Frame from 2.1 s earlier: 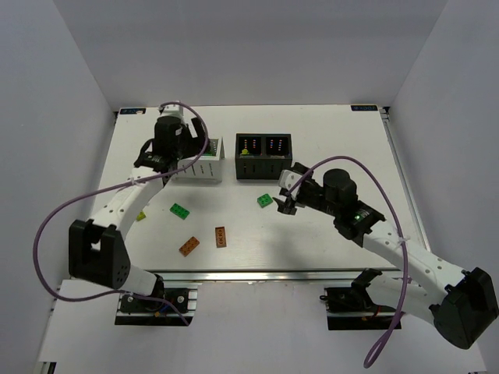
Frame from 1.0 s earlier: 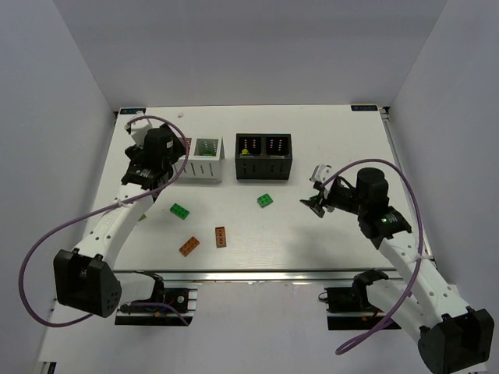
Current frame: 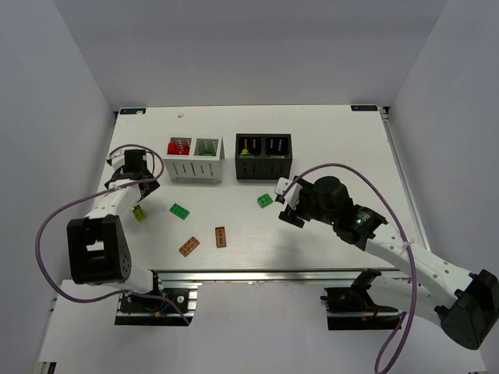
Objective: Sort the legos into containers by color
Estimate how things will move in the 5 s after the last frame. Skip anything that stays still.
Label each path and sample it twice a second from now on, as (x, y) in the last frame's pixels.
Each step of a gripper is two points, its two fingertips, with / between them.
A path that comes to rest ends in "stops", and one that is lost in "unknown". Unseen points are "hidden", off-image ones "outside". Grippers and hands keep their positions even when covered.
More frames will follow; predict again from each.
lime green lego brick: (139, 213) (139, 213) (145, 210) hidden (242, 138) hidden (254, 150) stops
robot's left gripper: (126, 203)/(147, 190) (131, 214)/(151, 204) (139, 211)/(147, 206) (158, 183)/(166, 178) (232, 150)/(240, 152) (243, 141)/(251, 143) (246, 138)/(257, 140) (240, 141)/(256, 145) (213, 144)/(238, 150) (177, 135)/(206, 136) (180, 137)/(209, 138)
robot's right gripper: (283, 211)/(291, 190) (286, 203)/(297, 181) (286, 201)/(298, 179) (296, 184)/(297, 183) (301, 178)/(301, 178) (301, 178)/(301, 178) (300, 179)/(301, 178) (295, 186)/(309, 171) (316, 181)/(330, 167) (323, 189)/(334, 178) (325, 192)/(336, 180)

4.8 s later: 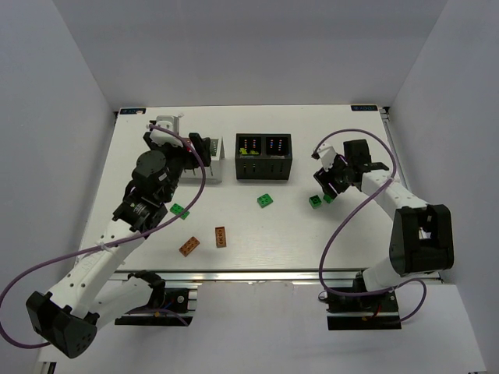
small green lego brick: (329, 197) hidden hidden hidden hidden hidden (207, 153) stops
robot's left gripper: (179, 137)/(208, 138) (181, 137)/(210, 139) (182, 137)/(210, 139) (177, 137)/(206, 139) (152, 137)/(183, 134) (153, 137)/(184, 134) (155, 136)/(186, 135) (160, 137)/(191, 136) (181, 140)/(184, 140) (178, 172)/(197, 163) (175, 203)/(191, 194)
robot's right gripper: (324, 191)/(335, 180) (325, 196)/(335, 185) (328, 199)/(331, 194) (303, 175)/(306, 169) (233, 150)/(234, 143) (213, 150)/(215, 144) (206, 149)/(210, 144) (203, 150)/(212, 139) (265, 147)/(274, 138) (279, 200)/(292, 178) (285, 191)/(297, 175)

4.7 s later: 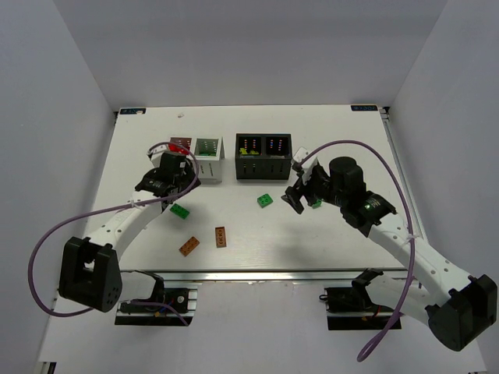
long green lego brick: (179, 211) (179, 211) (179, 211) (179, 212) (184, 192) (193, 171) (205, 147) (208, 150) stops
robot's left gripper: (176, 192)/(194, 181) (173, 208)/(188, 199) (168, 216)/(183, 206) (170, 211)/(178, 205) (171, 192)/(179, 187) (194, 150)/(203, 148) (197, 130)/(206, 129) (199, 139)/(207, 139) (190, 137)/(211, 136) (175, 146)/(199, 146) (183, 150)/(205, 152)
robot's right gripper: (282, 196)/(296, 175) (286, 189)/(298, 173) (286, 189)/(299, 172) (286, 189)/(299, 172) (287, 190)/(300, 172) (286, 190)/(300, 173) (286, 189)/(300, 172) (286, 189)/(300, 172) (285, 192)/(299, 173) (295, 196)/(310, 180) (309, 197)/(325, 185)

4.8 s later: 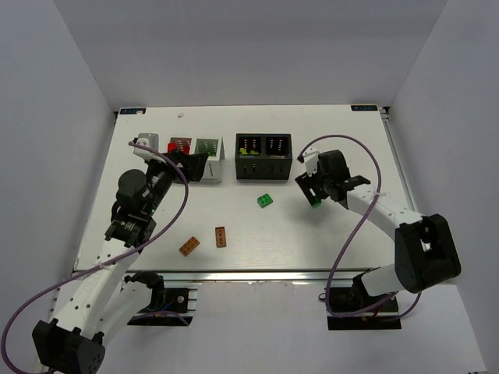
small green lego brick: (315, 202) hidden hidden hidden hidden hidden (204, 153) stops
robot's left gripper: (183, 151)/(206, 152) (183, 151)/(206, 152) (183, 151)/(206, 152) (172, 149)/(196, 151) (168, 149)/(193, 151) (168, 149)/(193, 151) (172, 149)/(196, 152) (189, 153)/(212, 155) (235, 182)/(250, 183) (244, 200)/(264, 208) (252, 199)/(268, 212)
robot's right gripper: (308, 195)/(324, 183) (309, 203)/(323, 193) (310, 203)/(316, 198) (258, 169)/(262, 161) (211, 155)/(214, 147) (205, 148)/(208, 140) (205, 153)/(211, 138) (235, 155)/(243, 139) (288, 192)/(295, 182) (293, 197)/(303, 183) (294, 198)/(305, 180)

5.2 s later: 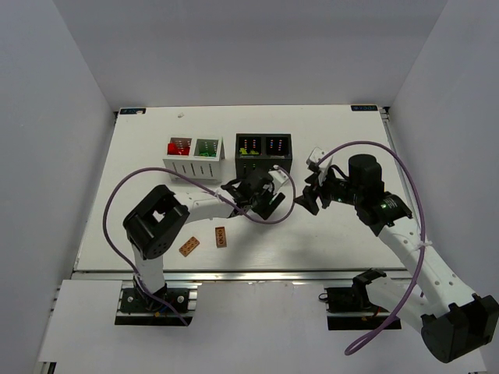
medium green lego brick: hidden hidden hidden (213, 132) (194, 133) (203, 139) (205, 143) (206, 146) (207, 151) stops
robot's left gripper: (256, 195)/(270, 209) (260, 197)/(269, 206) (261, 187)/(268, 194) (196, 130)/(206, 130) (191, 133)/(198, 131) (200, 142)/(207, 141) (200, 144)/(207, 142) (201, 144)/(209, 143) (200, 144)/(210, 142) (186, 123)/(202, 125) (164, 134)/(190, 136)
robot's right gripper: (294, 199)/(305, 181) (294, 200)/(304, 183) (297, 194)/(301, 187) (299, 190)/(299, 190) (299, 191)/(299, 191) (298, 191)/(298, 191) (298, 191)/(298, 191) (298, 191)/(298, 191) (298, 191)/(298, 191) (283, 205)/(284, 203) (218, 218)/(218, 207)

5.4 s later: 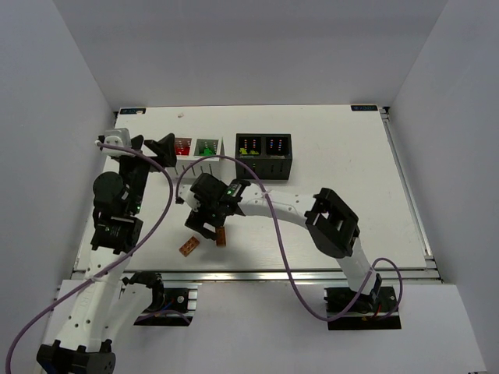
robot's right gripper: (206, 236)/(215, 215) (214, 231)/(231, 215) (216, 237)/(232, 222) (216, 237)/(231, 223) (215, 240)/(230, 226) (217, 243)/(229, 228) (219, 250)/(225, 230) (217, 255)/(220, 234) (220, 254)/(222, 231) (225, 256)/(223, 234) (226, 253)/(224, 236)

